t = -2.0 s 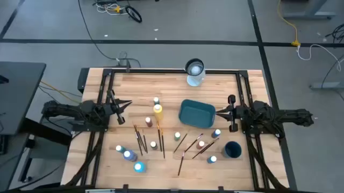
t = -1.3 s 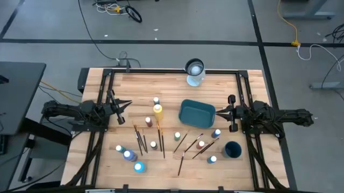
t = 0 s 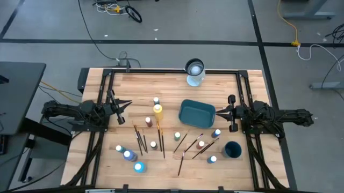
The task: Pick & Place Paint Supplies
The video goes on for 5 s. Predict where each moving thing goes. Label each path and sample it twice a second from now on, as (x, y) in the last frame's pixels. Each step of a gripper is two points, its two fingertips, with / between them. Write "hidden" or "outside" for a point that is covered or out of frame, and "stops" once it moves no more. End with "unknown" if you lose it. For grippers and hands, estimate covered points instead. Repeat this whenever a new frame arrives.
robot's left gripper: (132, 101)/(133, 102) (132, 101)/(133, 102) (132, 101)/(133, 102) (132, 101)/(133, 102) (132, 101)/(133, 102) (132, 101)/(133, 102) (132, 101)/(133, 102) (132, 101)/(133, 102) (132, 102)/(133, 103) (133, 108)/(133, 109) (129, 110)/(129, 112)

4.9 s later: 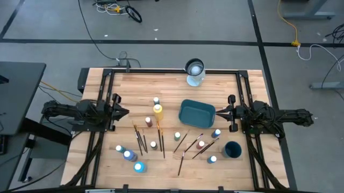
yellow paint bottle: (159, 113) (159, 113) (159, 113) (159, 113) (159, 113) (158, 112) (158, 112) (158, 111) (161, 111) (170, 109) (178, 107)
robot's left gripper: (130, 111)/(130, 112) (127, 103)/(127, 108) (149, 101)/(150, 107) (160, 100)/(162, 107) (158, 100)/(161, 107) (158, 102)/(161, 109) (156, 101)/(159, 108) (157, 101)/(160, 108) (159, 101)/(162, 107) (161, 100)/(163, 104) (179, 100)/(180, 105)
robot's right gripper: (216, 114)/(215, 112) (229, 98)/(229, 96) (237, 91)/(237, 89) (228, 91)/(229, 89) (218, 90)/(219, 88) (215, 90)/(216, 88) (216, 89)/(217, 87) (210, 87)/(211, 86) (204, 96)/(205, 95) (204, 97)/(205, 93) (203, 96)/(205, 91)

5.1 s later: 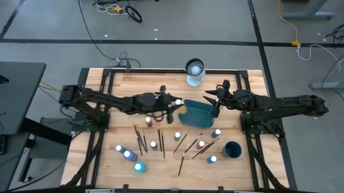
yellow paint bottle: (180, 107) (188, 107) (187, 104) stops
robot's left gripper: (183, 100)/(184, 104) (190, 99)/(191, 103) (188, 94)/(190, 100) (186, 91)/(189, 97) (183, 86)/(186, 92) (186, 91)/(189, 97) (186, 92)/(189, 99) (167, 94)/(169, 101) (153, 133)/(147, 140) (145, 157)/(138, 162) (141, 167)/(134, 172)
robot's right gripper: (203, 96)/(205, 91) (204, 94)/(207, 89) (204, 94)/(206, 89) (204, 94)/(206, 89) (204, 94)/(206, 89) (204, 94)/(206, 89) (204, 92)/(206, 87) (198, 92)/(200, 86) (191, 94)/(194, 86) stops

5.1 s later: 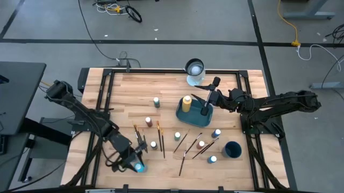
light blue paint bottle: (140, 167) (145, 166) (154, 156) (169, 130) (185, 104) (185, 102) (185, 101) (185, 101) (185, 104) (189, 116) (189, 119)
robot's left gripper: (145, 166)/(138, 171) (146, 165)/(142, 169) (153, 163)/(149, 167) (174, 120)/(173, 125) (184, 97)/(184, 103) (184, 96)/(184, 101) (184, 94)/(184, 100) (183, 94)/(184, 99) (183, 92)/(184, 98) (183, 92)/(183, 96) (182, 96)/(182, 100)
robot's right gripper: (191, 94)/(194, 86) (191, 94)/(194, 86) (192, 93)/(195, 85) (192, 92)/(195, 85) (192, 93)/(195, 85) (185, 105)/(186, 96) (182, 106)/(183, 93) (180, 103)/(181, 95) (181, 105)/(182, 97) (182, 102)/(183, 97) (184, 106)/(184, 99)

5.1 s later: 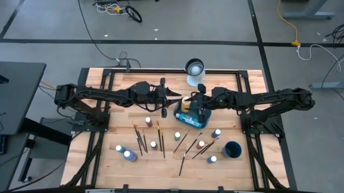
light blue paint bottle: (189, 120) (189, 119) (189, 119) (188, 119) (188, 118) (188, 117) (188, 116) (188, 115) (185, 115) (183, 114) (183, 110)
robot's left gripper: (181, 95)/(181, 99) (164, 85)/(165, 91) (151, 93)/(152, 99) (151, 93)/(152, 99) (151, 93)/(151, 99) (151, 93)/(152, 99) (151, 94)/(152, 100) (151, 94)/(152, 100) (151, 94)/(152, 100) (151, 95)/(152, 101) (158, 110)/(157, 116)
robot's right gripper: (185, 109)/(185, 101) (187, 117)/(187, 109) (186, 126)/(186, 118) (187, 125)/(189, 118) (186, 123)/(188, 117) (187, 120)/(189, 114) (186, 118)/(188, 112) (189, 118)/(191, 112) (186, 117)/(188, 112) (186, 117)/(186, 110) (184, 112)/(184, 104)

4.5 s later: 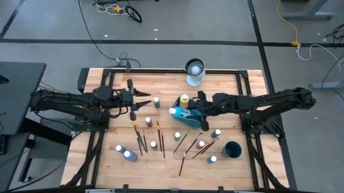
light blue paint bottle: (183, 114) (183, 110) (183, 105) (183, 102) (182, 103) (182, 104) (181, 105) (181, 103) (181, 105) (189, 104) (197, 103)
robot's left gripper: (151, 95)/(152, 101) (158, 110)/(157, 116) (175, 104)/(175, 111) (188, 101)/(188, 112) (188, 101)/(188, 110) (186, 105)/(186, 113) (185, 104)/(185, 113) (185, 104)/(185, 113) (184, 104)/(184, 112) (181, 104)/(182, 114) (168, 90)/(171, 101)
robot's right gripper: (186, 117)/(186, 110) (184, 112)/(184, 104) (183, 109)/(184, 101) (183, 107)/(184, 99) (183, 107)/(184, 98) (185, 105)/(186, 93) (180, 107)/(180, 96) (175, 105)/(175, 96) (176, 105)/(176, 100) (186, 102)/(188, 97) (195, 98)/(197, 94)

